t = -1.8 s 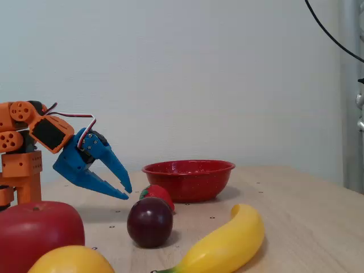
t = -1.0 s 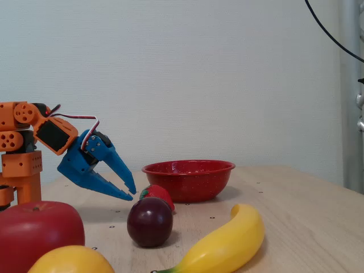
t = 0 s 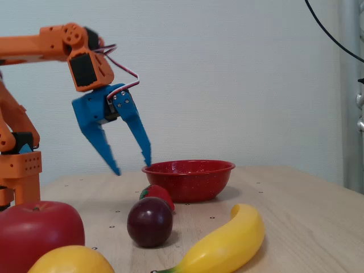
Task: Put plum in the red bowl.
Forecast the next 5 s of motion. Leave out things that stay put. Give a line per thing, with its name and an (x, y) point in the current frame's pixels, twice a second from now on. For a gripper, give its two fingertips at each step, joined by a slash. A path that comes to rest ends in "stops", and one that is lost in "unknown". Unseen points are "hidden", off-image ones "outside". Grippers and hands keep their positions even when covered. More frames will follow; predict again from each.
blue gripper: (119, 175)/(149, 165) (103, 211)/(192, 178) (115, 231)/(212, 185) (119, 240)/(215, 194) (122, 247)/(218, 200) (122, 247)/(218, 201) (119, 246)/(215, 203) (117, 246)/(214, 204) (118, 245)/(210, 212) (118, 245)/(200, 224) (119, 245)/(188, 233)

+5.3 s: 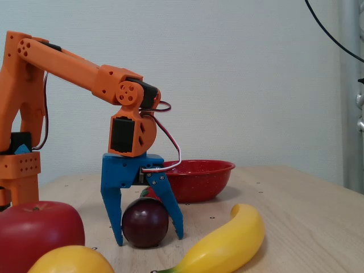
dark purple plum: (145, 222) (144, 221) (154, 139) (160, 91) (182, 126) (189, 169) (192, 179) stops
blue gripper: (121, 245)/(181, 238) (118, 236)/(172, 234) (133, 156)/(183, 148) (152, 111)/(183, 88) (177, 142)/(197, 116) (178, 168)/(199, 139) (175, 150)/(194, 125) (155, 136)/(161, 127) (149, 171)/(152, 164) (138, 184)/(141, 178) (127, 198)/(130, 191)

